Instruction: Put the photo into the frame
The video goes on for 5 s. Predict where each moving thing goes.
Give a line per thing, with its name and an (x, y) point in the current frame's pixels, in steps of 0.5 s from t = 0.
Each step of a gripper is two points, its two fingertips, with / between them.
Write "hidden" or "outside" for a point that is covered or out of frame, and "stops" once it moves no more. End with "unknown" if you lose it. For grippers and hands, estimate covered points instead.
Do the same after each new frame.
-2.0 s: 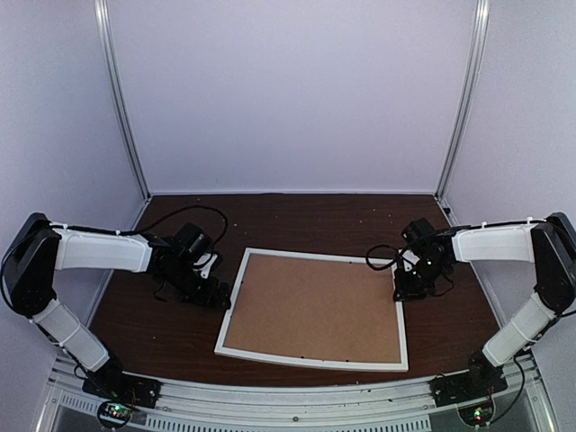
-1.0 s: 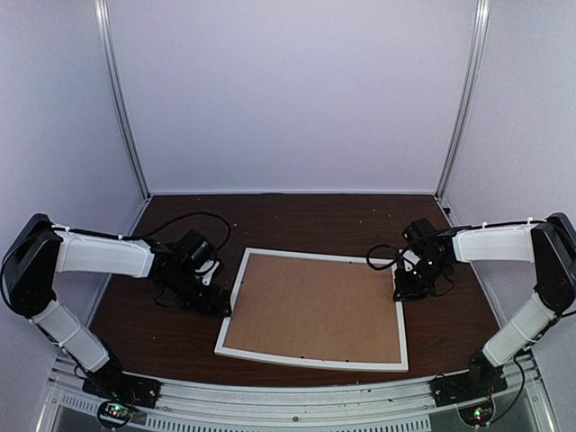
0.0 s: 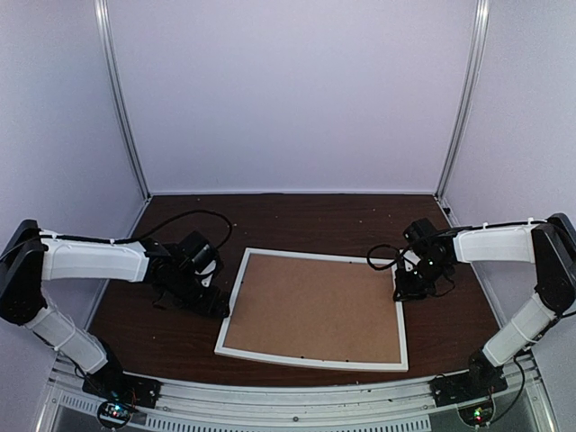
robot's left gripper: (199, 306)/(228, 314) (197, 304)/(227, 314) (199, 304)/(228, 314) (203, 307)/(232, 316) (206, 309)/(235, 317) (211, 303)/(239, 312) (220, 289)/(236, 293) (227, 291)/(239, 294) (234, 292)/(239, 292) stops
robot's right gripper: (394, 299)/(400, 299) (394, 299)/(400, 299) (394, 299)/(400, 299) (394, 299)/(400, 299) (394, 299)/(400, 299) (393, 299)/(401, 299) (392, 298)/(402, 299) (391, 299)/(403, 299) (394, 295)/(409, 296) (400, 293)/(416, 293) (397, 290)/(412, 290)

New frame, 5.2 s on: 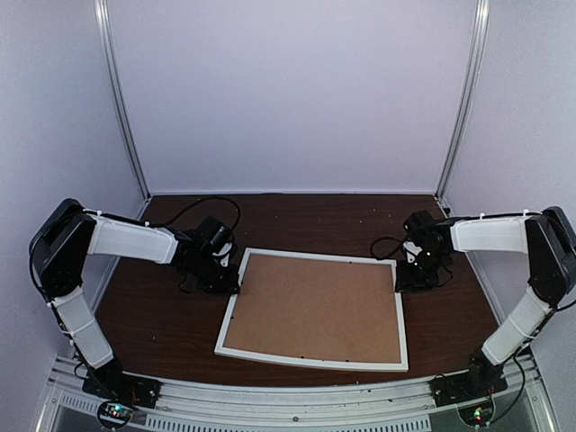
white picture frame with photo: (315, 308) (315, 308) (315, 308) (315, 308) (315, 308) (314, 307) (307, 299) (298, 287) (298, 289) (301, 294) (308, 301)
robot's left gripper: (234, 292)/(239, 292) (234, 292)/(239, 292) (234, 292)/(239, 292) (233, 292)/(241, 292) (228, 290)/(249, 291) (223, 276)/(252, 280) (244, 275)/(269, 288) (286, 302)/(299, 331) (298, 302)/(306, 335) (289, 302)/(297, 335) (283, 292)/(293, 329)
robot's right gripper: (396, 290)/(410, 290) (392, 289)/(406, 290) (384, 289)/(398, 290) (386, 282)/(403, 284) (391, 308)/(406, 311) (394, 311)/(401, 312) (387, 297)/(391, 298) (375, 281)/(379, 282) (376, 284)/(380, 285) (378, 286)/(382, 287) (388, 294)/(392, 294)

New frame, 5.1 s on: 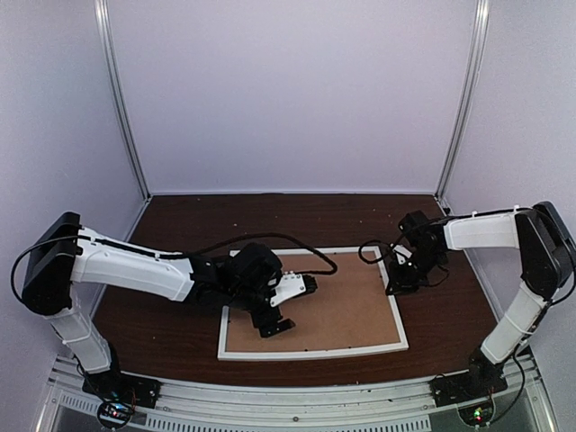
white picture frame with photo: (309, 301) (302, 298) (301, 298) (300, 290) (297, 288) (290, 290) stops
robot's left gripper: (282, 288)/(292, 325) (286, 265)/(299, 295) (302, 280)/(311, 310) (327, 314)/(326, 351) (333, 313)/(331, 350) (332, 310)/(331, 345) (313, 312)/(315, 351) (312, 312)/(315, 351) (318, 314)/(318, 354) (323, 306)/(324, 342) (322, 312)/(323, 337)
robot's right gripper: (388, 293)/(392, 294) (381, 285)/(385, 284) (381, 282)/(384, 282) (378, 277)/(382, 278) (378, 277)/(382, 277) (376, 273)/(380, 275) (364, 298)/(378, 298) (369, 302)/(373, 302) (371, 295)/(375, 295) (372, 290)/(376, 290) (372, 290)/(376, 290)

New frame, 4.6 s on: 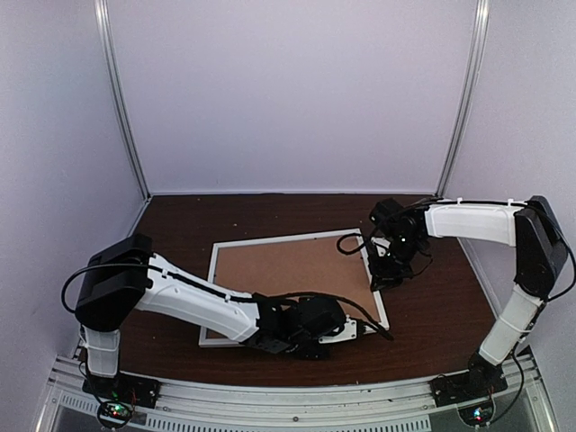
white picture frame with photo: (290, 286) (290, 286) (288, 285) (285, 278) (282, 266) (272, 244) (258, 217) (249, 196) (262, 210) (270, 220) (272, 229)
robot's left gripper: (324, 305)/(324, 341) (322, 312)/(322, 336) (318, 315)/(318, 333) (316, 310)/(316, 323) (312, 280)/(313, 288) (306, 249)/(307, 256) (272, 188)/(275, 195) (253, 156)/(256, 162) (263, 172)/(264, 178) (286, 181)/(287, 187) (305, 188)/(306, 194)
robot's right gripper: (373, 290)/(377, 290) (372, 289)/(376, 289) (373, 291)/(381, 290) (380, 280)/(391, 280) (387, 253)/(398, 253) (390, 239)/(401, 239) (389, 217)/(405, 219) (373, 191)/(390, 193) (361, 190)/(375, 184) (357, 197)/(367, 182) (370, 195)/(379, 176)

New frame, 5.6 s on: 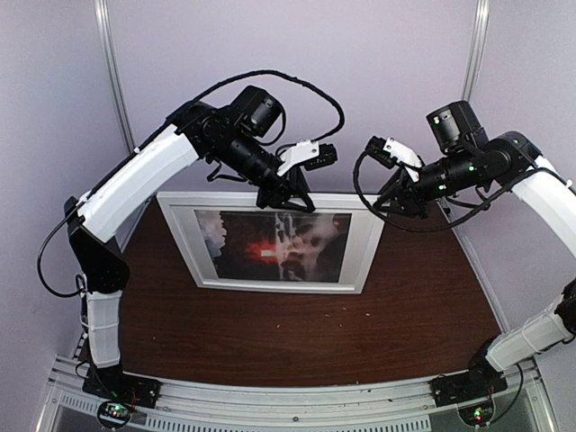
white picture frame with photo: (275, 241) (275, 242) (275, 243) (292, 233) (309, 224) (326, 214) (324, 228) (320, 244) (315, 254) stops
robot's left gripper: (312, 206)/(312, 211) (312, 207)/(312, 212) (311, 208)/(311, 215) (295, 180)/(305, 211) (252, 156)/(278, 183) (237, 198)/(266, 216) (235, 216)/(265, 231) (235, 217)/(266, 231) (234, 223)/(264, 237) (210, 224)/(241, 237) (160, 236)/(195, 244)
robot's right gripper: (375, 207)/(379, 198) (372, 213)/(376, 202) (368, 218)/(370, 210) (369, 217)/(370, 213) (379, 202)/(382, 201) (384, 208)/(388, 210) (382, 238)/(387, 243) (381, 272)/(389, 280) (379, 281)/(385, 287) (380, 240)/(401, 246) (388, 235)/(422, 231)

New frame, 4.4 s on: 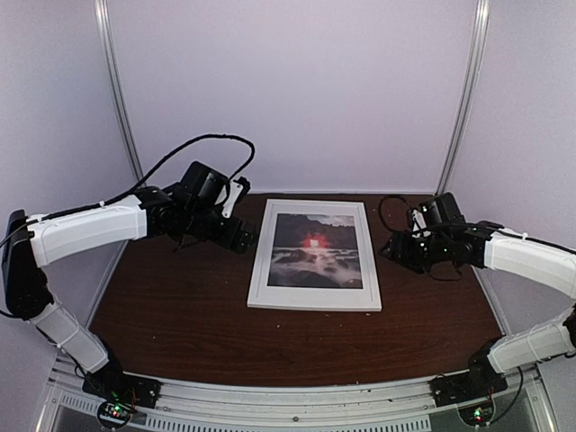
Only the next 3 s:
robot's left gripper: (224, 223)/(255, 238) (171, 234)/(205, 243) (142, 242)/(178, 245) (131, 248)/(167, 250) stops
robot's right gripper: (379, 253)/(396, 261) (384, 239)/(417, 237) (405, 223)/(440, 218) (423, 227)/(459, 224) (422, 224)/(458, 221) (418, 223)/(454, 220) (419, 226)/(454, 223)

